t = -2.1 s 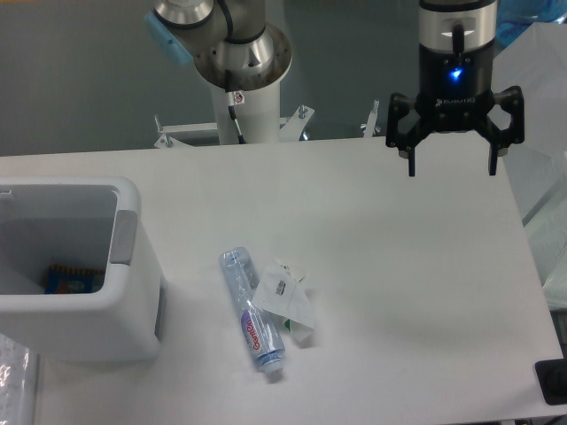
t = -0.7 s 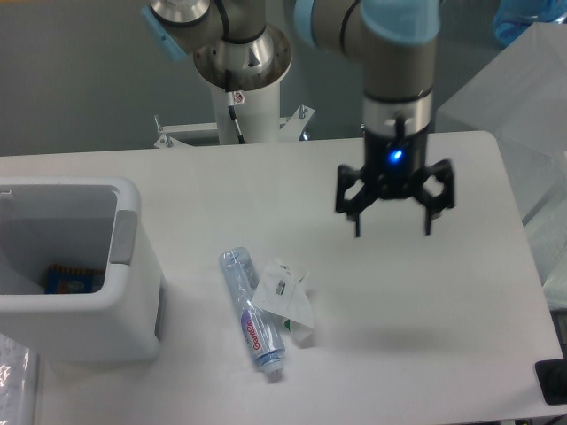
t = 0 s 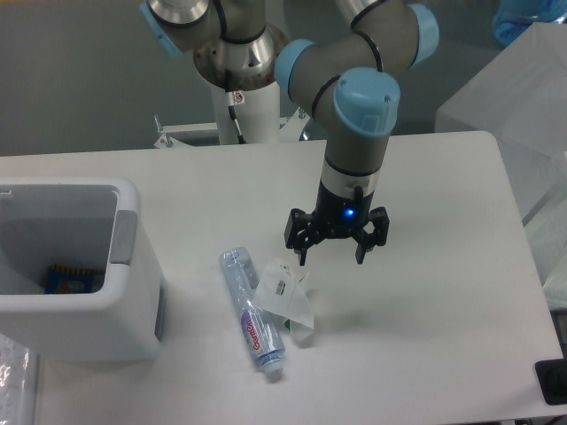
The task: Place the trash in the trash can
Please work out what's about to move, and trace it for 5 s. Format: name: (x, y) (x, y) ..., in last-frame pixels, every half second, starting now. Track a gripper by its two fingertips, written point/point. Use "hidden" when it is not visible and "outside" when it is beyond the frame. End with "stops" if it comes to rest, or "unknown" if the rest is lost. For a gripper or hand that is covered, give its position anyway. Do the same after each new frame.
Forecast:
crumpled white wrapper: (286, 299) (286, 299) (286, 299) (286, 299) (288, 301) (291, 303) (292, 301) (300, 307) (314, 329) (297, 341) (215, 306)
gripper: (355, 260)/(303, 262) (342, 271)/(292, 272) (330, 281)/(282, 283) (319, 288)/(272, 289) (318, 291)/(271, 292) (313, 291)/(272, 292) (287, 292)/(287, 292) (296, 293)/(296, 293) (311, 316)/(311, 316) (307, 336)/(307, 336) (224, 282)/(224, 282)

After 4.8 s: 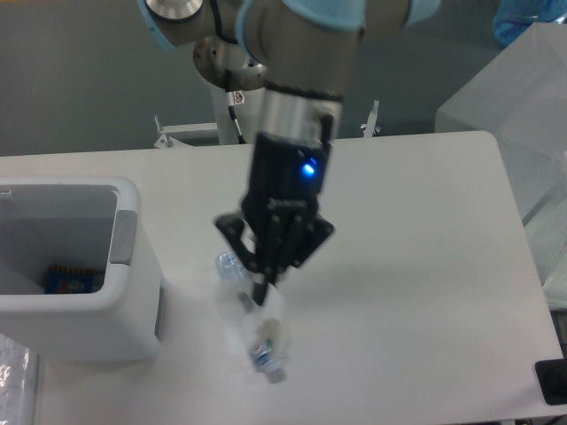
crumpled white wrapper: (254, 322) (138, 274) (46, 234) (34, 230) (73, 265) (82, 272) stops
gripper: (268, 298)/(268, 298) (136, 255)/(136, 255) (43, 213)/(43, 213) (23, 215)/(23, 215) (60, 222)/(13, 205) (140, 221)/(75, 207) (354, 228)/(297, 238) (399, 285)/(352, 305) (370, 351)/(320, 368) (338, 375)/(287, 393) (312, 380)/(262, 399)

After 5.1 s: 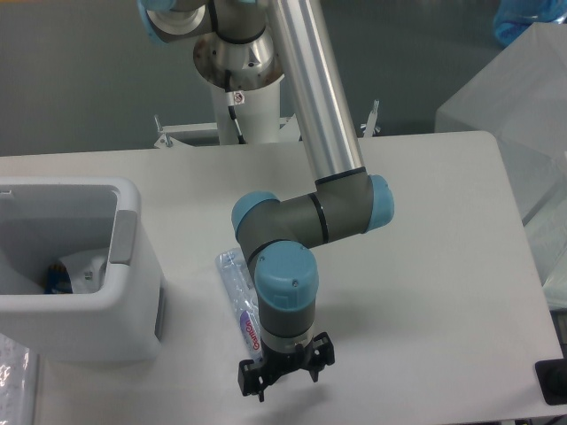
clear plastic bottle: (250, 310) (250, 310) (250, 310) (250, 310) (250, 310) (250, 310) (250, 312) (251, 312) (252, 313) (277, 322) (309, 334)
gripper: (312, 380)/(263, 399) (302, 374)/(253, 392) (298, 371)/(251, 388) (298, 369)/(254, 386) (296, 371)/(261, 385) (289, 370)/(257, 382) (286, 371)/(258, 382) (283, 372)/(262, 381) (285, 374)/(268, 381) (308, 372)/(290, 380) (357, 402)/(337, 412)

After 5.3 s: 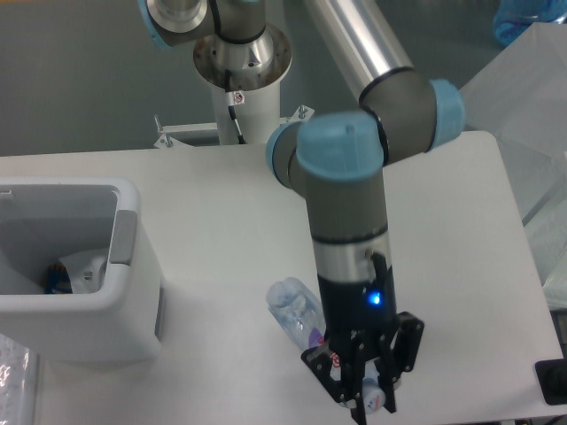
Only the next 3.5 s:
clear plastic bottle: (326, 341) (306, 334) (215, 288) (112, 244) (32, 234) (46, 248) (55, 265) (55, 275)
gripper: (389, 411)/(365, 422) (369, 405)/(338, 413) (257, 345)/(222, 351) (119, 292)/(79, 293) (9, 295)/outside (3, 298)/outside (86, 289)/outside (344, 301)/(262, 316)

